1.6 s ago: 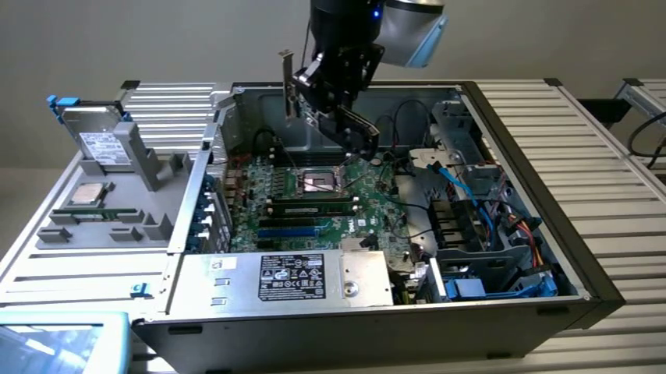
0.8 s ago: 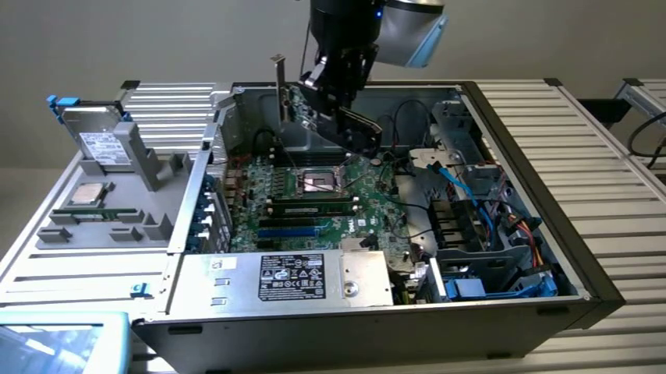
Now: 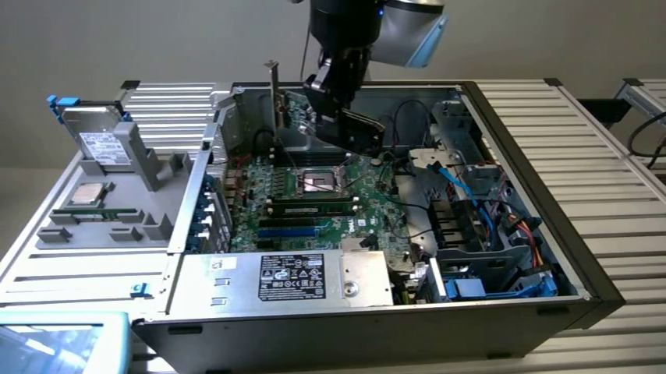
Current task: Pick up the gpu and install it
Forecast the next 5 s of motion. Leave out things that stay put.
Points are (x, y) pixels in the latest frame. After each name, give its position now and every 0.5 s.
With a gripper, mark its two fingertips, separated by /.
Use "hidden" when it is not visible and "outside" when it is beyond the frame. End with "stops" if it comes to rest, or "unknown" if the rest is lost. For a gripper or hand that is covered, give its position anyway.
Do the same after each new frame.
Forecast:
graphics card: (329, 126) (328, 127) (328, 128) (327, 128) (327, 129) (326, 130) (326, 131) (326, 132) (325, 133) (322, 135) (320, 136)

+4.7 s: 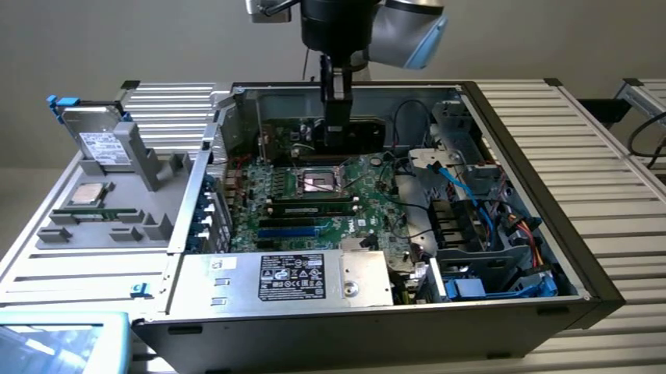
graphics card: (321, 136) (319, 137) (318, 138) (318, 139) (317, 140) (315, 144) (311, 148) (308, 153) (305, 157) (302, 162) (299, 169)
gripper: (333, 134)/(334, 142) (331, 134)/(331, 143) (331, 135)/(331, 143) (330, 136)/(331, 144) (330, 137)/(330, 145) (328, 138)/(329, 147) (325, 143)/(326, 151) (317, 148)/(317, 157) (316, 154)/(316, 162) (312, 159)/(312, 167) (308, 165)/(309, 173)

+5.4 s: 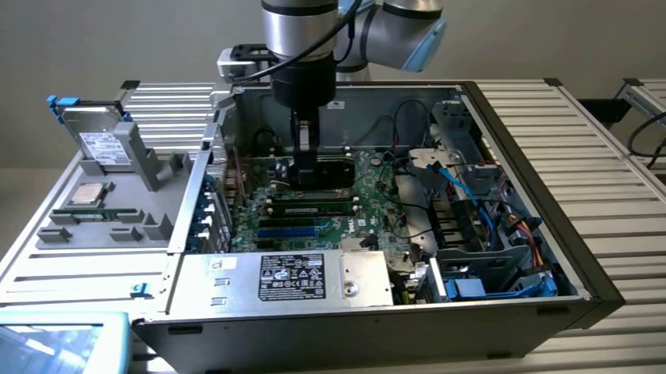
graphics card: (297, 173) (296, 182) (295, 190) (294, 199) (292, 204) (288, 207) (285, 209) (283, 211) stops
gripper: (308, 171)/(308, 180) (307, 181)/(307, 190) (307, 190)/(307, 200) (306, 197)/(306, 206) (304, 202)/(304, 211) (299, 205)/(298, 215) (298, 206)/(297, 215) (296, 207)/(296, 217) stops

